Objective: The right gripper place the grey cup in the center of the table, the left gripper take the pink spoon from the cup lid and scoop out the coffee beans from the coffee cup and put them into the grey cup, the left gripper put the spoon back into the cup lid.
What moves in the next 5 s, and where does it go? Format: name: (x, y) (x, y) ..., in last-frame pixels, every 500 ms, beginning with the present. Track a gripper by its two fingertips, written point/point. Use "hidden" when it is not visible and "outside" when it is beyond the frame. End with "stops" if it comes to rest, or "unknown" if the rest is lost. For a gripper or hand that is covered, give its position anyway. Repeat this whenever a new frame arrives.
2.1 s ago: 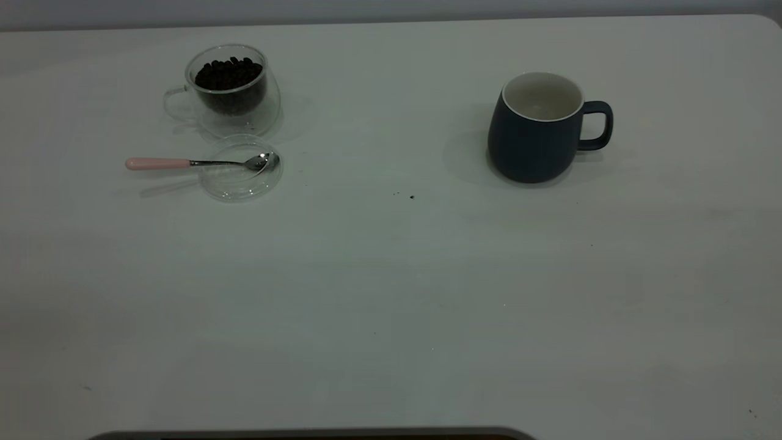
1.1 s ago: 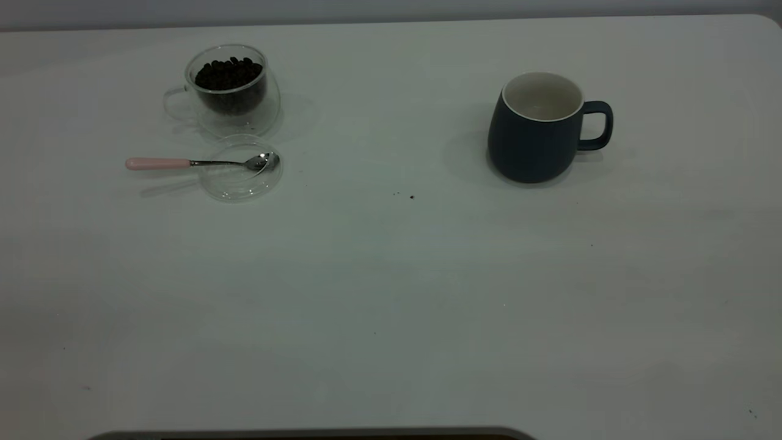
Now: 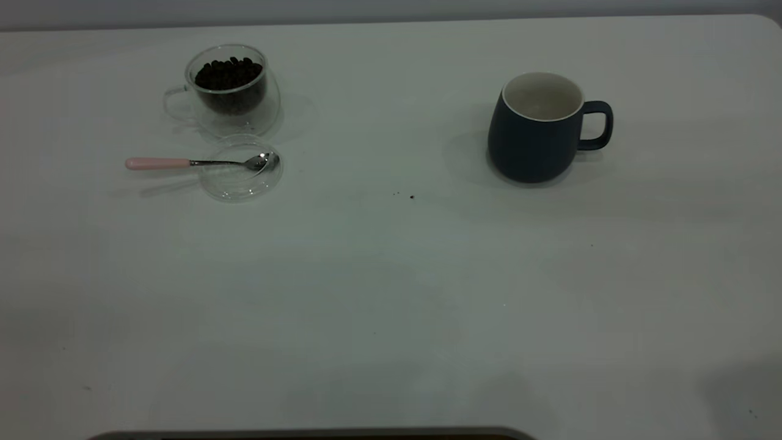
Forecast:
dark grey mug: (544, 127) (544, 127) (544, 127) (544, 127) (524, 123) (458, 133) (430, 129) stops
robot's right gripper: outside (760, 15)/outside (658, 83)/(688, 50) (641, 128)/(647, 85) (573, 133)/(581, 91) (498, 135)/(504, 96) (456, 122)/(466, 83) (432, 11)/outside (621, 84)/(683, 87) outside outside

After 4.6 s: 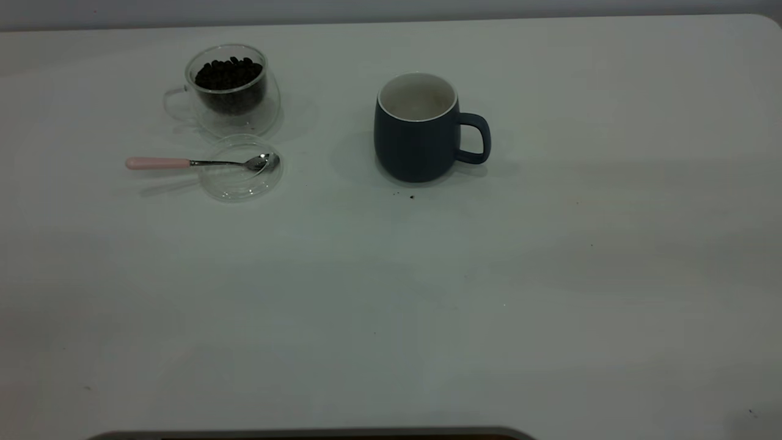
robot's left gripper: outside outside outside outside outside outside outside outside (14, 145)/(39, 114) (101, 162)/(126, 138) (130, 159)/(159, 142)

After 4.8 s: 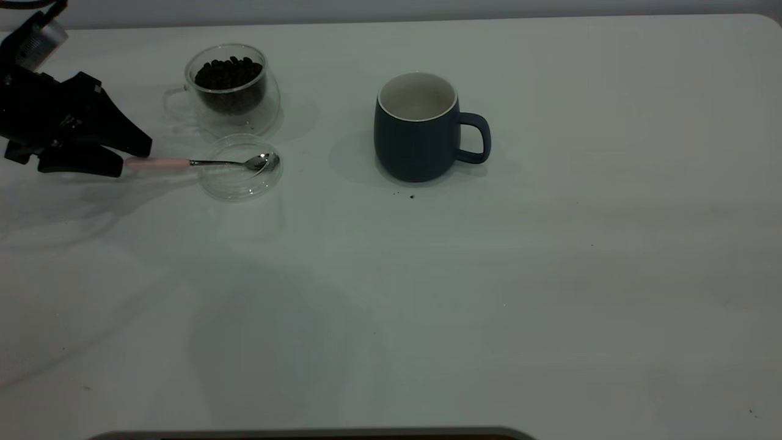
pink-handled spoon: (203, 163) (203, 163) (203, 163) (203, 163) (208, 158) (196, 148) (181, 119) hidden hidden (169, 72) (174, 75)
robot's left gripper: (123, 162)/(151, 144) (138, 155)/(166, 136) (153, 176)/(179, 155) (166, 174)/(192, 153) (177, 167)/(188, 157) (157, 140)/(161, 134) (143, 130)/(146, 125) outside (120, 23)/(124, 19) (145, 68)/(149, 63) (147, 65)/(151, 59)

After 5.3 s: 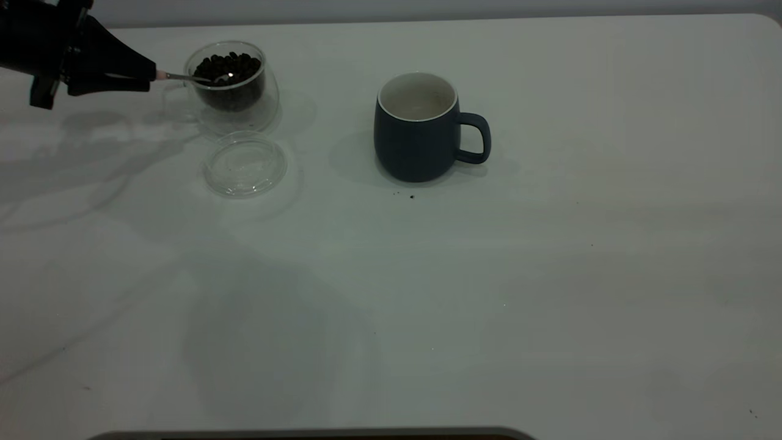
pink-handled spoon: (176, 77) (183, 72) (170, 64) (149, 60) (150, 56) (149, 51) (156, 46) (194, 48) (241, 52) (271, 52) (288, 48)
spoonful of coffee beans: (231, 72) (238, 69) (229, 62) (214, 57) (216, 52) (217, 46) (223, 41) (261, 46) (309, 53) (339, 53) (356, 49)
robot's left gripper: (152, 76)/(156, 69) (162, 69)/(165, 62) (154, 64)/(157, 56) (119, 63)/(120, 55) (120, 60)/(122, 52) (120, 56)/(120, 47) (121, 52)/(122, 43) (169, 53)/(170, 45) (217, 58)/(218, 49) (251, 57)/(253, 49) (259, 52)/(260, 43)

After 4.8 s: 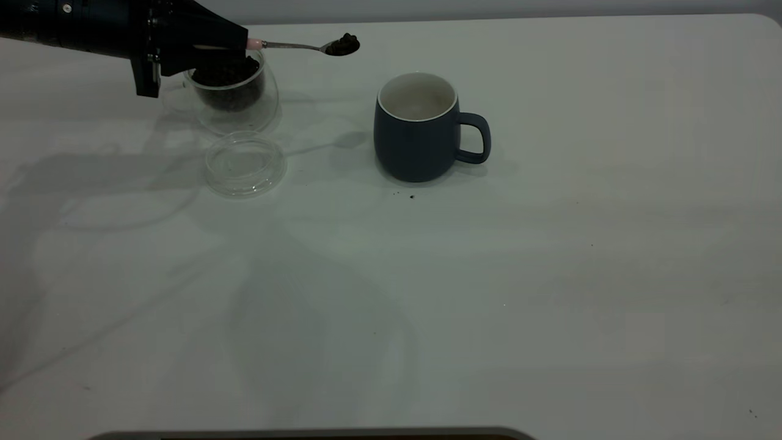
pink-handled spoon: (275, 45) (315, 55) (342, 74) hidden hidden hidden hidden (150, 117) (182, 135) (211, 152) (204, 154)
clear glass lid: (244, 165) (244, 165) (244, 165) (244, 165) (244, 165) (244, 165) (244, 165) (244, 165) (254, 166) (265, 166) (262, 166)
spoonful of coffee beans: (343, 45) (383, 57) (404, 80) hidden hidden hidden hidden hidden hidden hidden hidden
robot's left gripper: (252, 51)/(254, 42) (295, 60)/(297, 51) (327, 75)/(330, 68) (336, 86)/(340, 82) (344, 71)/(348, 73) (345, 12)/(347, 14) outside (99, 95)/(100, 89) (151, 148)/(153, 142) (182, 155)/(185, 150) (176, 157)/(178, 152)

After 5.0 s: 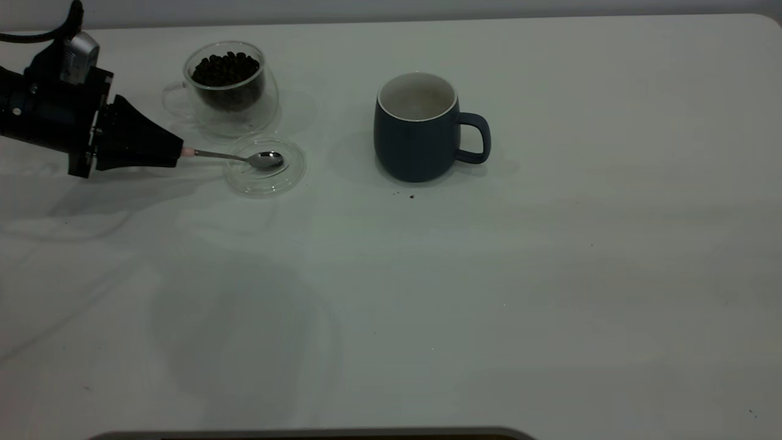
pink-handled spoon: (208, 154) (162, 154) (187, 156) (190, 159) (196, 164) stops
clear glass lid: (265, 166) (225, 169) (235, 168) stops
robot's left gripper: (178, 157)/(181, 152) (129, 159)/(131, 153) (158, 160)/(160, 154) (160, 161)/(162, 154) (147, 169)/(159, 141) (31, 64)/(46, 26) outside outside outside outside outside

